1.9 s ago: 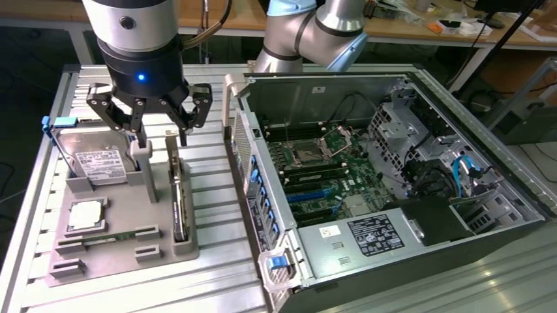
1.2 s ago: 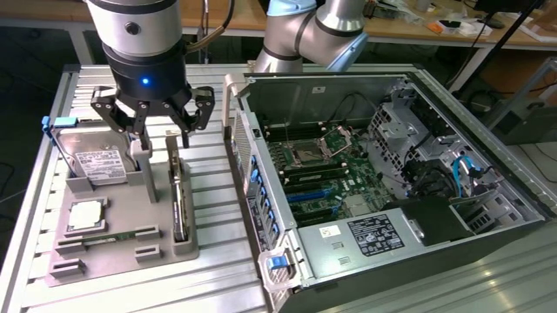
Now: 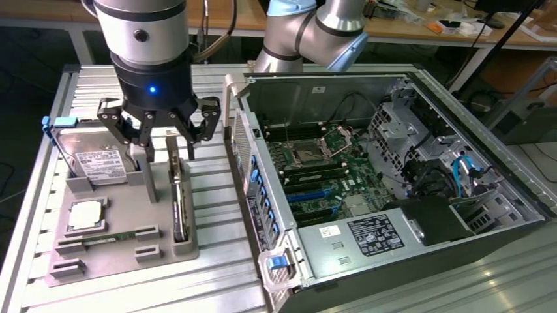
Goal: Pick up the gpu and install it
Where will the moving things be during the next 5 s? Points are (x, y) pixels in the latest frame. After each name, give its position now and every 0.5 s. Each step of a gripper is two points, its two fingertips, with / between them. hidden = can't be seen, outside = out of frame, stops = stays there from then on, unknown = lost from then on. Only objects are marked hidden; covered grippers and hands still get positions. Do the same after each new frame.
gripper: (189, 155)/(153, 157) (191, 164)/(155, 166) (196, 169)/(161, 172) (198, 174)/(164, 176) (199, 180)/(165, 183) (197, 185)/(163, 188) (192, 188)/(158, 191) (191, 189)/(158, 192) (191, 190)/(159, 193) (191, 195)/(160, 198) (181, 198)/(171, 200)

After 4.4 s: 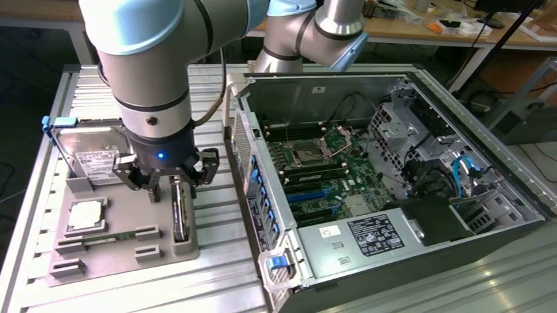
gripper: (191, 194)/(159, 198) (181, 198)/(171, 199) stops

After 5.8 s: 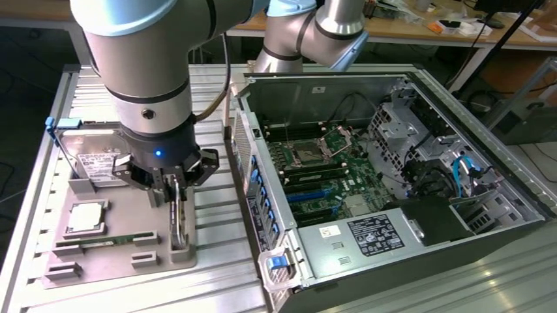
graphics card: (178, 201) (177, 200) (177, 200) (176, 199) (176, 198) (175, 196) (175, 194) (174, 192) stops
gripper: (181, 198)/(169, 199) (181, 195)/(169, 197) (180, 194)/(169, 195) (180, 194)/(169, 195) (180, 194)/(169, 195) (180, 193)/(168, 194) (180, 189)/(168, 191) (179, 185)/(167, 186) stops

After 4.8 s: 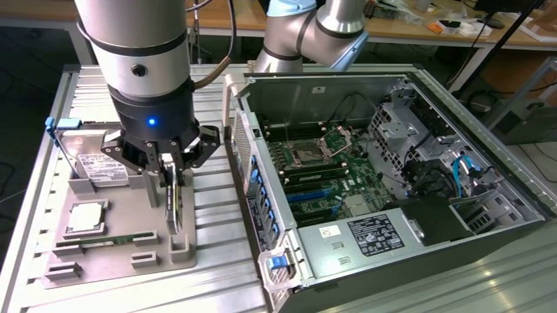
graphics card: (173, 190) (173, 189) (173, 188) (172, 186) (171, 183) (171, 181) (171, 178) (170, 176) (170, 174) stops
gripper: (179, 181)/(166, 182) (179, 181)/(166, 182) (179, 180)/(166, 181) (178, 177)/(165, 178) (178, 175)/(165, 176) (177, 172)/(164, 173) (177, 169)/(164, 170) (177, 166)/(163, 167) (176, 164)/(163, 165) (176, 162)/(162, 163) (176, 159)/(162, 160)

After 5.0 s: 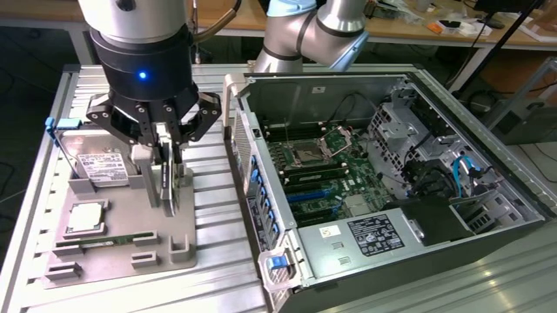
graphics card: (169, 170) (168, 167) (168, 164) (167, 161) (167, 158) (166, 154) (165, 148) (164, 144) (164, 140) stops
gripper: (176, 159)/(162, 160) (175, 156)/(161, 157) (175, 152)/(161, 153) (174, 148)/(160, 149) (174, 143)/(159, 144) (173, 138)/(158, 139) (172, 133)/(157, 134) (172, 129)/(156, 129) (171, 124)/(155, 124) stops

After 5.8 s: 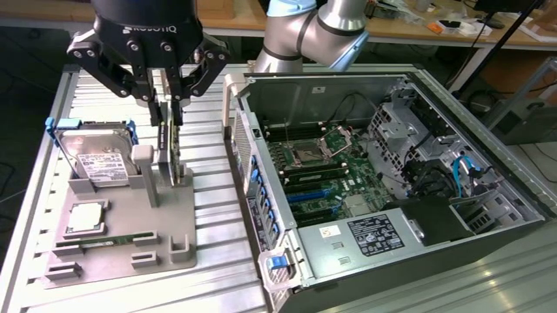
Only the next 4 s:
graphics card: (169, 138) (174, 138) (180, 138) (188, 136) (195, 135) (206, 134) (215, 133) (223, 132) (231, 132)
gripper: (174, 120)/(158, 121) (180, 120)/(164, 121) (186, 120)/(171, 120) (193, 119)/(178, 120) (202, 118)/(186, 119) (209, 118)/(194, 118) (217, 117)/(202, 118) (227, 117)/(213, 117) (234, 116)/(220, 117)

